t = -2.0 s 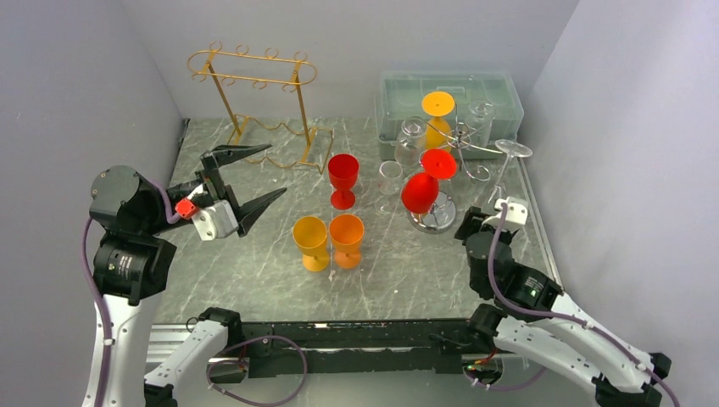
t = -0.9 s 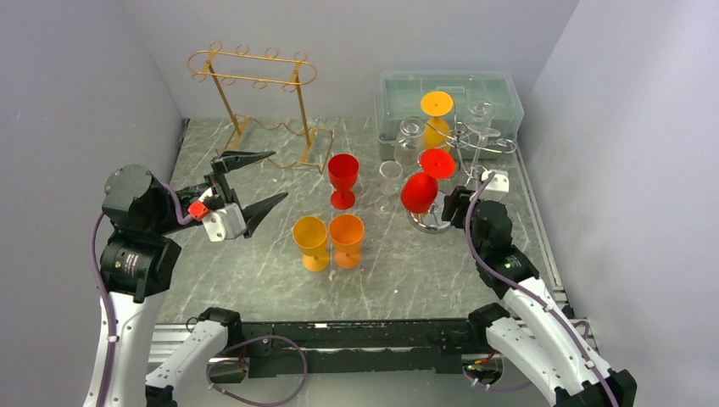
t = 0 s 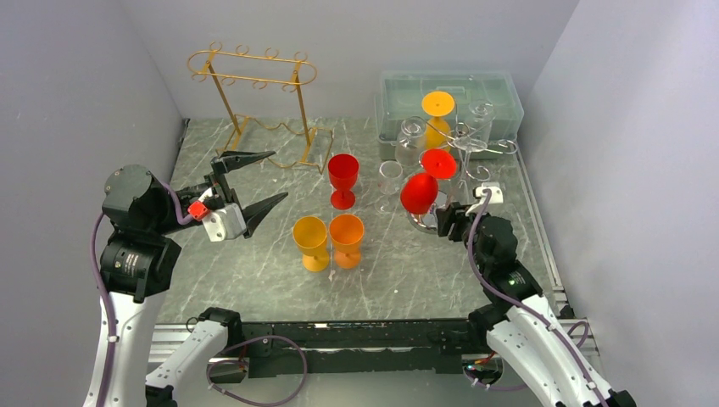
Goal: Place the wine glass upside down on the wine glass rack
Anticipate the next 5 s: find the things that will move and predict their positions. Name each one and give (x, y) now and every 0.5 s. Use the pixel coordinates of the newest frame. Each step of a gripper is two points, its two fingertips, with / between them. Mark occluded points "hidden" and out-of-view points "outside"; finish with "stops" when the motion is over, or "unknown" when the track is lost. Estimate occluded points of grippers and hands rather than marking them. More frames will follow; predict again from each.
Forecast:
clear wine flute: (463, 174) (472, 182) (481, 188) (482, 190) (478, 192) stops
robot's right gripper: (439, 209)/(459, 208) (444, 215)/(464, 213) (448, 218)/(467, 219) (443, 217)/(461, 220) (440, 221)/(464, 226) (450, 213)/(482, 218) (451, 194)/(481, 192) (432, 115)/(463, 111) (434, 120)/(465, 112) (449, 132)/(477, 125) (452, 132)/(471, 127)

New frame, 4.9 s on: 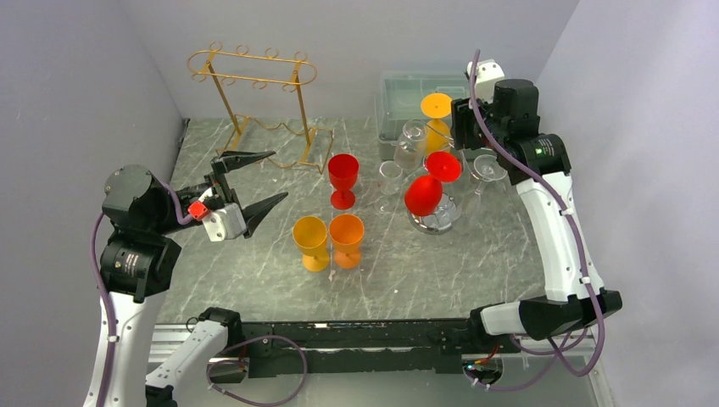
clear wine flute: (476, 191) (469, 190) (430, 194) stops
red wine glass: (430, 186) (424, 183) (405, 164) (397, 166) stops
yellow wine glass: (436, 121) (435, 123) (453, 129) (449, 128) (449, 128) hidden (449, 128) stops
robot's right gripper: (452, 131)/(471, 126) (456, 131)/(460, 130) (454, 133)/(455, 133) (445, 136)/(454, 133) (424, 116)/(444, 110) (376, 137)/(409, 123) (418, 138)/(460, 127) (410, 156)/(446, 143) (345, 234)/(368, 220) (355, 231)/(370, 224) (362, 232)/(363, 232)

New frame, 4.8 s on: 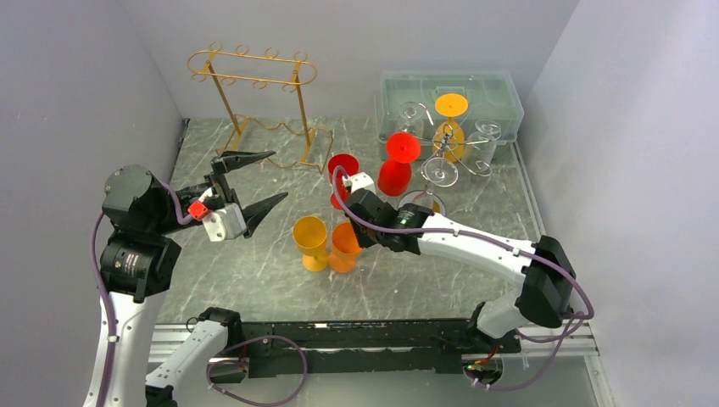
orange wine glass: (346, 245) (369, 233) (389, 219) (381, 244) (374, 270) (361, 287) (347, 302) (334, 315) (326, 320) (343, 291) (361, 260)
robot's right gripper: (360, 233)/(363, 232) (372, 226)/(373, 226) (415, 209)/(416, 209) (399, 214)/(399, 214) (392, 260)/(392, 260) (385, 277)/(386, 277) (379, 314)/(408, 302) (363, 309)/(393, 288) (324, 330)/(348, 302) (331, 343)/(351, 315) (340, 313)/(356, 291)

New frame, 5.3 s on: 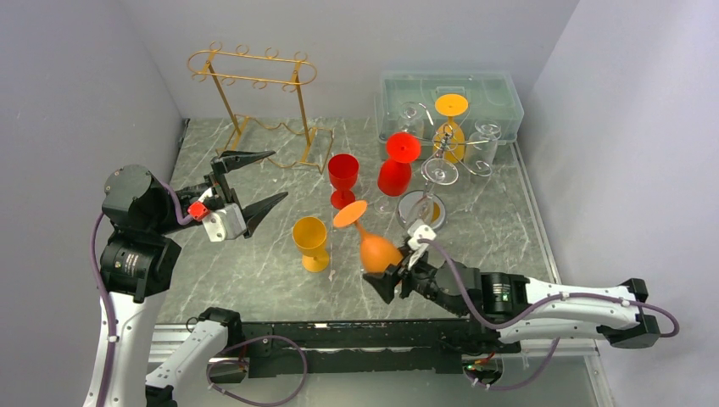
orange wine glass: (372, 242) (438, 208) (470, 205) (485, 203) (461, 159) (435, 102) (490, 74) (544, 87) (536, 110) (536, 152) (500, 170)
robot's right gripper: (365, 272)/(384, 252) (439, 221)/(464, 216) (475, 218)/(502, 223) (462, 222)/(493, 221) (426, 192)/(463, 190) (403, 133)/(439, 137) (448, 66)/(488, 69) (511, 112)/(550, 116) (511, 137)/(543, 142) (511, 175)/(542, 182) (479, 190)/(506, 191)

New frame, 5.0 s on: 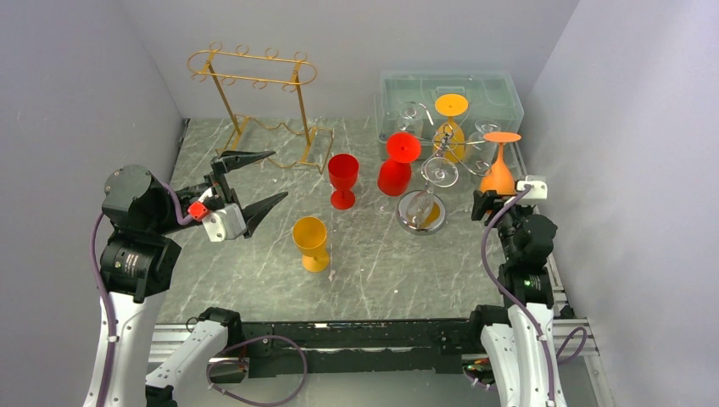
orange wine glass: (499, 171) (481, 177) (474, 181) (478, 185) (481, 189) (482, 189) (483, 189) (481, 189) (475, 190) stops
robot's right gripper: (478, 191)/(506, 191) (461, 198)/(486, 195) (451, 207)/(475, 200) (454, 213)/(478, 206) (464, 212)/(491, 208) (469, 213)/(496, 212) (465, 210)/(491, 208) (464, 209)/(490, 208) (462, 210)/(496, 210) (481, 200)/(521, 195) (477, 108)/(501, 106)

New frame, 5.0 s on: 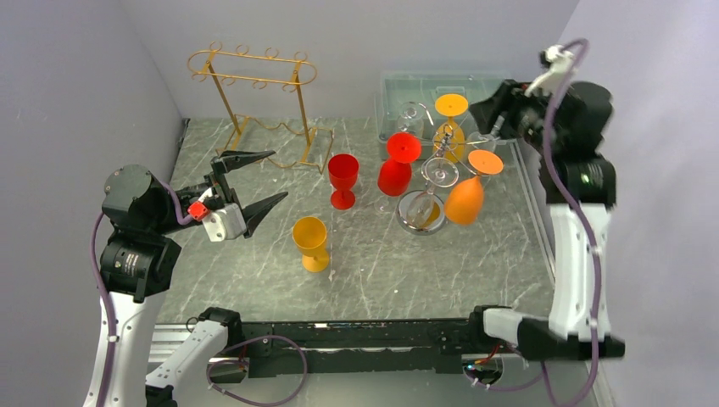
clear wine flute: (428, 196) (428, 196) (428, 196) (425, 195) (424, 194) (435, 194) (452, 192) (470, 188) stops
orange wine glass: (470, 190) (470, 190) (467, 189) (466, 192) (464, 196) (477, 201) (490, 200) (504, 202) (507, 206) stops
chrome wine glass rack: (436, 175) (436, 175) (436, 175) (435, 176) (439, 178) (452, 182) (471, 182) (488, 182) stops
red wine glass: (398, 165) (398, 165) (398, 165) (397, 163) (400, 160) (411, 161) (430, 157) (455, 149) stops
yellow wine glass: (449, 128) (449, 128) (449, 128) (453, 131) (465, 137) (482, 143) (504, 145) (528, 149) (532, 151) stops
robot's right gripper: (471, 107)/(495, 106) (446, 114)/(466, 111) (440, 125)/(453, 122) (445, 130)/(446, 129) (449, 130)/(450, 130) (467, 134)/(467, 134) (489, 132)/(489, 132) (514, 133)/(515, 133) (510, 104)/(536, 107) (445, 74)/(473, 72) (323, 97)/(346, 92)

